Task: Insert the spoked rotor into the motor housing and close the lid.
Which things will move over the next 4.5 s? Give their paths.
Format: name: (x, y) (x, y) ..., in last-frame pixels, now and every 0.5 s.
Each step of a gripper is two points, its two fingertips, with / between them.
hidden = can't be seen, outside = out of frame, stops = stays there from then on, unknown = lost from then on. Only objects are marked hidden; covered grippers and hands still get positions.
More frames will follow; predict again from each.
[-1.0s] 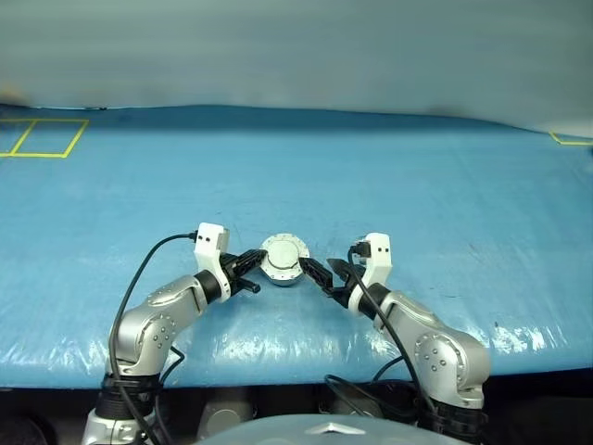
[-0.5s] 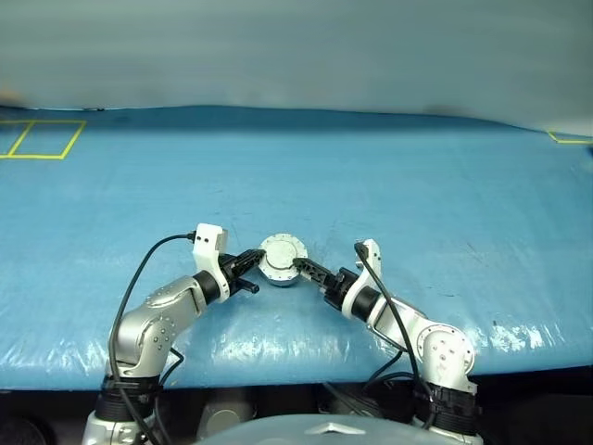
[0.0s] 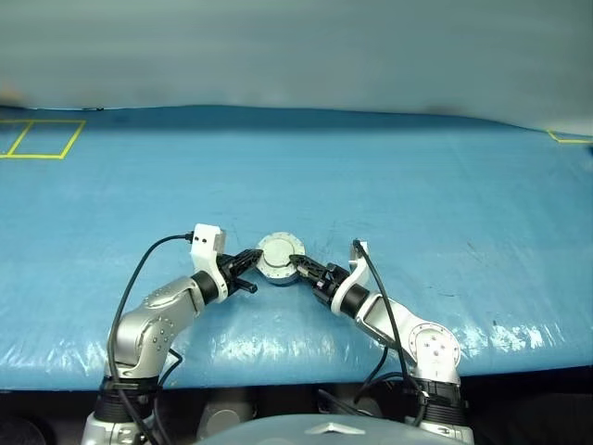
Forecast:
round silver motor housing with lid: (281, 258) (276, 258) (274, 256) (276, 221) (257, 217) (243, 217) (234, 210) (225, 204) (226, 195) (224, 196)
left gripper: (263, 250)/(258, 263) (255, 240)/(251, 256) (242, 224)/(237, 243) (240, 217)/(240, 241) (245, 210)/(247, 241) (241, 202)/(244, 233) (235, 194)/(236, 220) (228, 185)/(229, 207) (231, 180)/(230, 199) (232, 185)/(229, 201)
right gripper: (289, 256)/(296, 272) (287, 259)/(293, 275) (286, 259)/(293, 275) (289, 226)/(294, 244) (271, 223)/(278, 243) (270, 235)/(284, 246) (279, 249)/(304, 245) (288, 263)/(324, 245) (292, 260)/(329, 243) (292, 267)/(327, 251)

